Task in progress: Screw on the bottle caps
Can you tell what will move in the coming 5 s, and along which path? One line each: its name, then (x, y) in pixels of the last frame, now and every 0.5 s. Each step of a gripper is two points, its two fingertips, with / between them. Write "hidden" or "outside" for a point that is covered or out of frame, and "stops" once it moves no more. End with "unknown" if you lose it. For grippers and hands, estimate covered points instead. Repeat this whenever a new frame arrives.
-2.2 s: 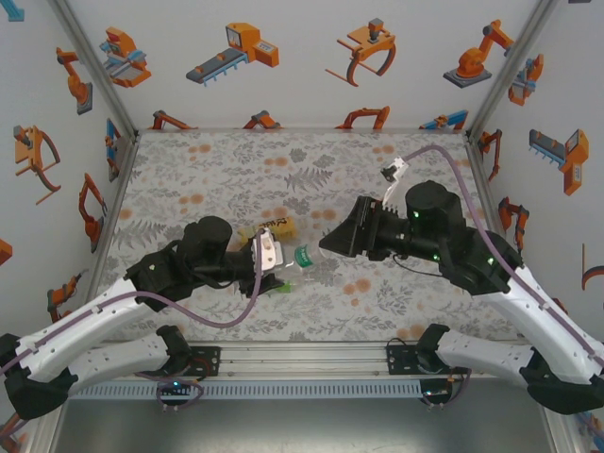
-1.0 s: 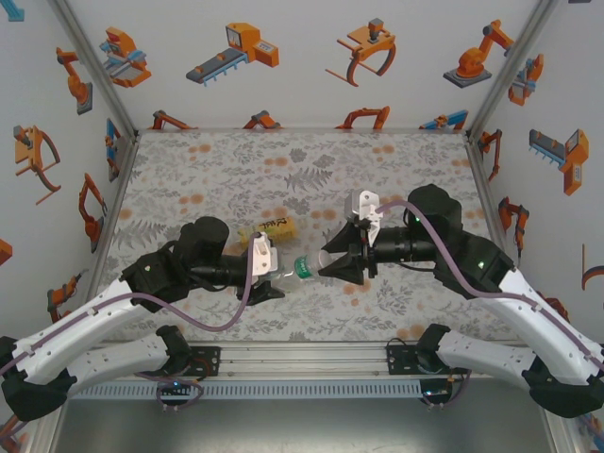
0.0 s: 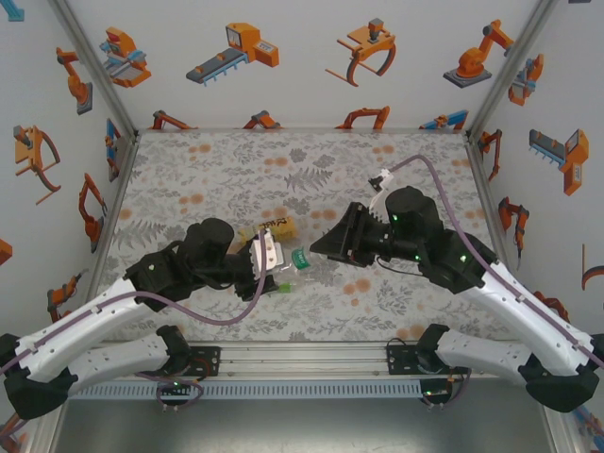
clear bottle with teal label: (292, 263) (296, 261) (324, 231) (361, 187) (372, 176) (375, 178) (377, 181) stops
white bottle cap: (318, 250) (323, 247) (348, 213) (370, 163) (377, 154) (381, 157) (382, 159) stops
robot's left gripper: (283, 259)/(287, 280) (282, 248)/(289, 278) (273, 241)/(284, 273) (269, 243)/(281, 272) (270, 245)/(284, 273) (272, 246)/(286, 273) (273, 246)/(286, 273) (271, 247)/(285, 275) (276, 250)/(287, 279) (282, 255)/(286, 287) (291, 263)/(292, 293)
robot's right gripper: (320, 229)/(329, 235) (320, 229)/(329, 236) (349, 192)/(362, 197) (366, 145)/(380, 145) (371, 137)/(384, 137) (373, 140)/(387, 140) (374, 141)/(389, 139) (377, 136)/(393, 134) (389, 154)/(406, 152) (400, 188)/(418, 186) (403, 216)/(421, 215)

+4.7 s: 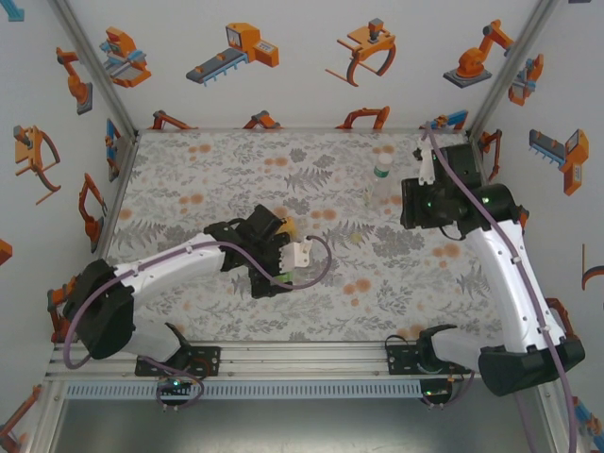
clear bottle with lime-green label: (284, 280) (284, 280) (284, 280) (284, 280) (285, 273) (280, 252) (257, 245) (235, 251) (228, 255) (231, 254) (237, 253)
robot's left gripper: (288, 261)/(289, 291) (289, 268)/(290, 295) (289, 271)/(289, 293) (288, 273)/(289, 292) (290, 268)/(291, 285) (284, 239)/(289, 258) (254, 237)/(264, 258) (230, 243)/(241, 263) (218, 246)/(230, 265) (233, 246)/(245, 262) (232, 245)/(244, 262)
robot's right gripper: (402, 203)/(421, 201) (401, 224)/(419, 223) (400, 233)/(418, 233) (401, 234)/(418, 234) (404, 238)/(421, 239) (400, 239)/(416, 240) (368, 242)/(384, 242) (337, 250)/(351, 247) (326, 256)/(341, 255) (329, 264)/(344, 264) (330, 266)/(344, 265)

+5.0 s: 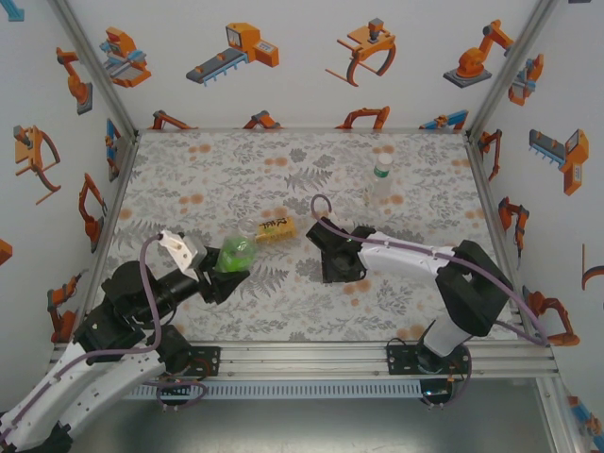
clear bottle with lime-green label: (237, 253) (236, 253) (238, 253) (240, 254) (243, 254) (243, 254) (252, 257) (263, 269) (270, 275) (274, 276) (279, 275)
robot's left gripper: (232, 245)/(244, 262) (231, 245)/(243, 262) (235, 246)/(247, 263) (238, 246)/(249, 263) (239, 246)/(250, 263) (239, 246)/(250, 263) (247, 250)/(258, 267) (261, 262)/(269, 280) (269, 269)/(273, 288) (277, 266)/(278, 287) (279, 265)/(279, 287)
robot's right gripper: (330, 266)/(344, 265) (332, 267)/(346, 267) (332, 267)/(346, 267) (332, 267)/(345, 267) (332, 267)/(344, 267) (333, 267)/(344, 267) (337, 250)/(349, 249) (326, 237)/(337, 236) (318, 238)/(328, 238) (314, 233)/(321, 229) (322, 268)/(321, 251)

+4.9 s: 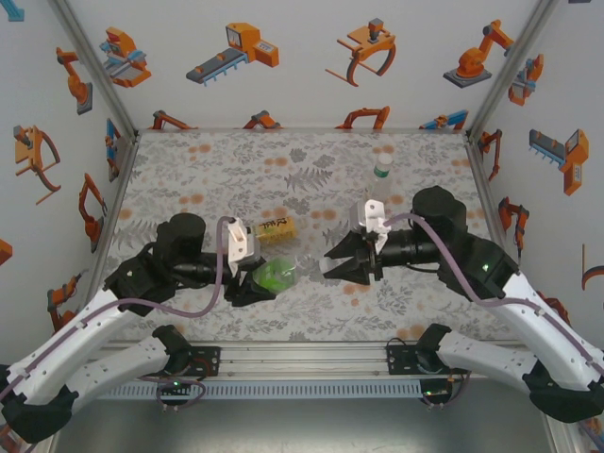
clear bottle with lime-green label: (278, 275) (282, 278) (284, 280) (284, 281) (284, 280) (285, 280) (286, 282) (285, 284) (285, 287) (286, 286) (285, 281)
translucent white bottle cap: (327, 265) (326, 270) (321, 269) (320, 272) (320, 271) (320, 271) (319, 273) (318, 276) (317, 278) (319, 277) (317, 271)
robot's left gripper: (278, 265)/(279, 287) (282, 270)/(280, 292) (285, 272)/(283, 295) stops
robot's right gripper: (322, 265)/(322, 248) (323, 276)/(320, 258) (318, 276)/(315, 258) (318, 278)/(314, 261) (318, 276)/(314, 258) (317, 275)/(314, 257) (317, 278)/(313, 261) (317, 283)/(313, 266) (317, 283)/(312, 265) (319, 279)/(317, 262) (317, 272)/(316, 256)

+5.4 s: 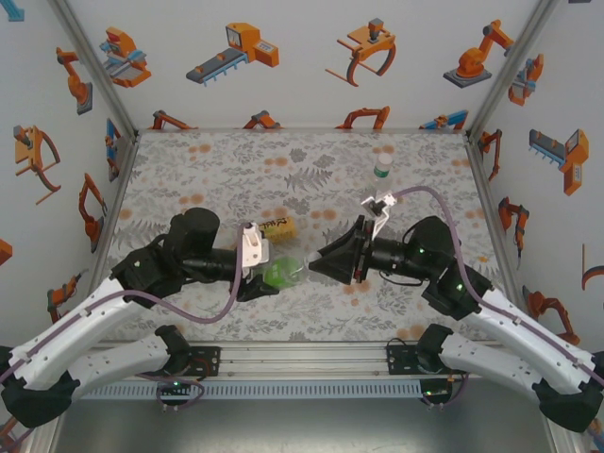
translucent white bottle cap: (315, 260) (313, 255) (314, 255) (314, 261) (313, 271) (312, 274) (312, 272) (312, 272) (312, 267) (313, 260) (316, 259)
robot's right gripper: (314, 246)/(317, 238) (318, 232)/(324, 239) (315, 231)/(324, 240) (312, 223)/(324, 223) (312, 241)/(315, 227) (317, 281)/(313, 256) (312, 277)/(309, 257) (311, 276)/(308, 257) (309, 265)/(310, 250) (316, 235)/(323, 239) (322, 235)/(329, 243)

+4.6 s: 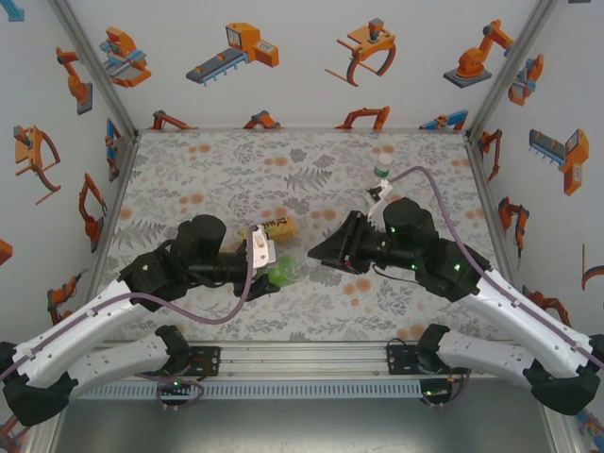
clear bottle with lime-green label: (286, 270) (289, 268) (292, 268) (296, 272) (301, 276) (303, 277) (302, 277) (298, 270) (298, 268) (297, 269) (295, 277)
translucent white bottle cap: (313, 259) (317, 259) (321, 260) (325, 264) (329, 269) (330, 271) (328, 270) (324, 264) (324, 262) (324, 261) (323, 270)
robot's left gripper: (284, 260)/(287, 282) (288, 258)/(290, 280) (294, 260)/(295, 282) (299, 266)/(299, 288) (302, 269)/(300, 290) (304, 269)/(302, 291) (302, 270)/(300, 292) (298, 261)/(299, 282) (299, 258)/(300, 279) (297, 260)/(298, 282) (296, 268)/(295, 290)
robot's right gripper: (319, 236)/(325, 242) (321, 232)/(331, 241) (326, 231)/(342, 226) (328, 275)/(331, 243) (325, 283)/(324, 253) (323, 277)/(323, 257) (321, 270)/(322, 254) (328, 244)/(335, 247) (332, 244)/(338, 252) (339, 234)/(352, 234) (327, 264)/(332, 244)

